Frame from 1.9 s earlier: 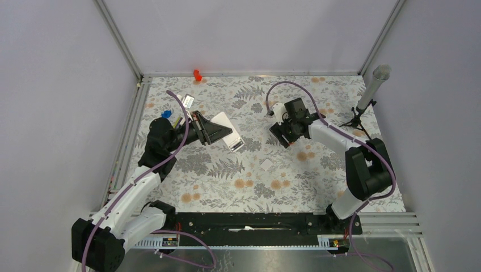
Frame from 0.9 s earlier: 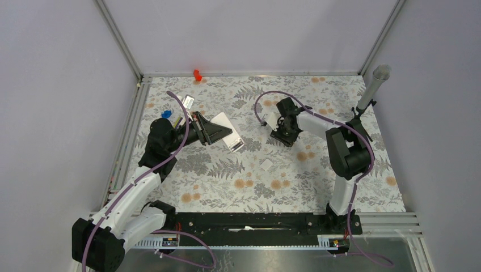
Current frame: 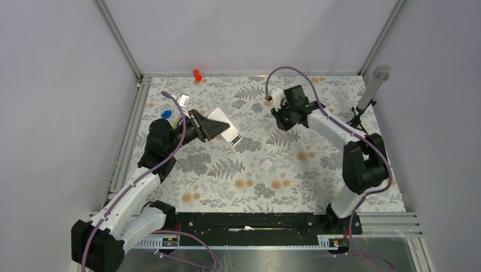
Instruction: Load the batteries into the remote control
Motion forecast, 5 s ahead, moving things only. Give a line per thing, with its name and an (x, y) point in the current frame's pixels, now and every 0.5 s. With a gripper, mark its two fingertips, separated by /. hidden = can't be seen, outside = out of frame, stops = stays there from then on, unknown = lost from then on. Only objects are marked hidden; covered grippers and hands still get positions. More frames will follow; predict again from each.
orange and black battery: hidden hidden (244, 116) (240, 119) (238, 122) (236, 124) (235, 124) (237, 125) stops
robot's left gripper: (227, 123)/(229, 123) (226, 118)/(227, 117) (225, 117)/(225, 116) (222, 115)/(222, 113) (223, 115)/(223, 114) (223, 115)/(223, 114) (222, 115)/(222, 114) (225, 117)/(225, 116) stops
robot's right gripper: (279, 127)/(280, 126) (268, 114)/(270, 114) (244, 114)/(245, 115) (240, 117)/(241, 117) (236, 119)/(238, 119) (235, 119)/(237, 120) (235, 117)/(238, 119) (239, 112)/(251, 116) (243, 116)/(249, 128) (242, 114)/(243, 125) (240, 115)/(241, 123)

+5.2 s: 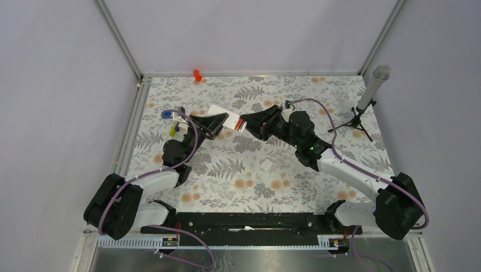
white remote control: (227, 119) (226, 116) (228, 116) (231, 120) (229, 118) (227, 115) (228, 117) (228, 119) (228, 122) (226, 128) (216, 133)
orange and black battery: (239, 125) (238, 121) (240, 122) (241, 125) (240, 124) (239, 121) (240, 125) (239, 127) (239, 131) (236, 135) (228, 138)
robot's left gripper: (228, 114)/(227, 113) (228, 111)/(227, 110) (230, 112)/(229, 111) (231, 116)/(230, 113) (230, 114)/(229, 112) (230, 111)/(229, 110) (231, 113)/(230, 112) (231, 114)/(230, 113) (226, 116)/(224, 112) (228, 118)/(228, 117) (210, 124)/(211, 123)
robot's right gripper: (241, 117)/(241, 122) (239, 114)/(240, 119) (240, 115)/(242, 118) (241, 120)/(244, 120) (239, 121)/(250, 122) (241, 126)/(247, 129) (240, 120)/(243, 122) (236, 121)/(237, 122) (236, 124)/(236, 125) (234, 126)/(236, 129) (251, 133)/(265, 129)

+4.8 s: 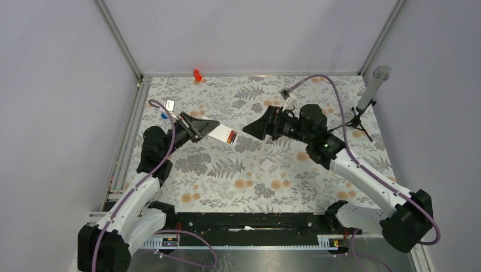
white remote control: (219, 131) (210, 135) (208, 136) (208, 136) (208, 136) (217, 142) (229, 150) stops
orange and black battery: (231, 137) (221, 139) (219, 140) (219, 140) (219, 140) (227, 148) (238, 157) (240, 159) hidden hidden hidden
robot's left gripper: (218, 122)/(218, 121) (206, 128)/(207, 126) (206, 128)/(207, 127) (206, 128)/(207, 126) (206, 128)/(207, 127) (217, 135)/(219, 133) (230, 142)/(232, 141) stops
robot's right gripper: (243, 128)/(254, 127) (263, 161)/(278, 153) (265, 171)/(277, 160) (265, 169)/(274, 161) (266, 168)/(273, 161) (261, 154)/(269, 147) (251, 166)/(256, 156) (246, 168)/(251, 158) (243, 165)/(249, 155) stops

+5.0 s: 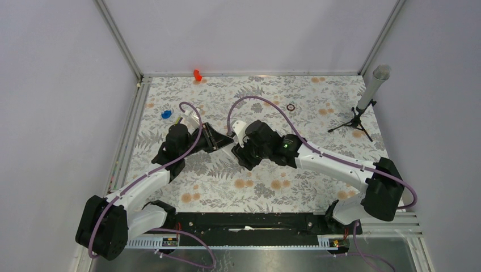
white remote control: (230, 150) (230, 150) (229, 150) (229, 150) (227, 150) (227, 150) (227, 151) (225, 147) (223, 139) (221, 134) (220, 132)
small white battery cover: hidden hidden hidden hidden hidden hidden hidden (234, 155) (234, 146) (231, 141) (231, 138)
robot's left gripper: (231, 140)/(233, 139) (231, 140)/(233, 140) (231, 140)/(232, 140) (230, 141)/(231, 140) (228, 142)/(230, 141) (229, 143)/(230, 142) (229, 144)/(230, 143) (227, 139)/(228, 137) (224, 130)/(224, 128) (221, 125)/(221, 123) (220, 123)/(220, 121)
robot's right gripper: (240, 163)/(247, 153) (239, 162)/(246, 153) (238, 162)/(245, 153) (237, 163)/(244, 154) (236, 164)/(244, 154) (235, 165)/(246, 152) (231, 165)/(244, 150) (232, 152)/(248, 140) (234, 147)/(246, 149) (235, 139)/(238, 141) (234, 138)/(235, 139)

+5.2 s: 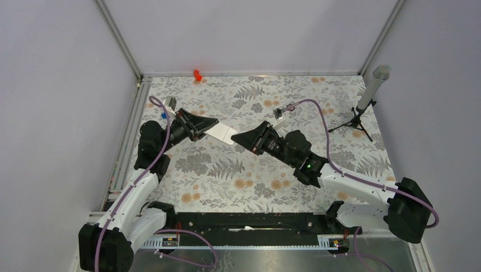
white remote control: (219, 131) (217, 124) (214, 117) (220, 126) (226, 138) (225, 145) stops
small white battery cover: (231, 137) (228, 129) (226, 125) (230, 136) (233, 151) (231, 159) stops
robot's left gripper: (219, 122)/(219, 120) (216, 114)/(216, 113) (216, 108)/(216, 107) (221, 114)/(222, 113) (230, 128)/(231, 128) (231, 137)/(231, 137) (231, 139)/(231, 139) (229, 135)/(229, 137) (229, 135)/(230, 136) (231, 138)/(231, 138) (227, 135)/(231, 138)
robot's right gripper: (232, 137)/(233, 138) (228, 129)/(229, 130) (224, 126)/(226, 126) (226, 132)/(231, 133) (236, 141)/(245, 137) (230, 156)/(234, 147) (228, 164)/(229, 154) (225, 157)/(226, 155) (225, 156)/(226, 154) (223, 157)/(225, 151) (223, 153)/(223, 151)

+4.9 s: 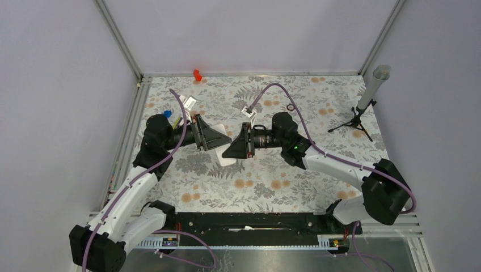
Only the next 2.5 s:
white remote control: (223, 145) hidden hidden hidden hidden (282, 132)
robot's left gripper: (229, 136)/(232, 138) (201, 135)/(217, 133) (186, 142)/(204, 137) (186, 147)/(205, 142) (186, 146)/(205, 141) (171, 135)/(194, 134)
robot's right gripper: (222, 154)/(223, 153) (246, 141)/(249, 140) (286, 139)/(289, 138) (289, 135)/(292, 134) (274, 137)/(289, 132) (306, 118)/(332, 116)

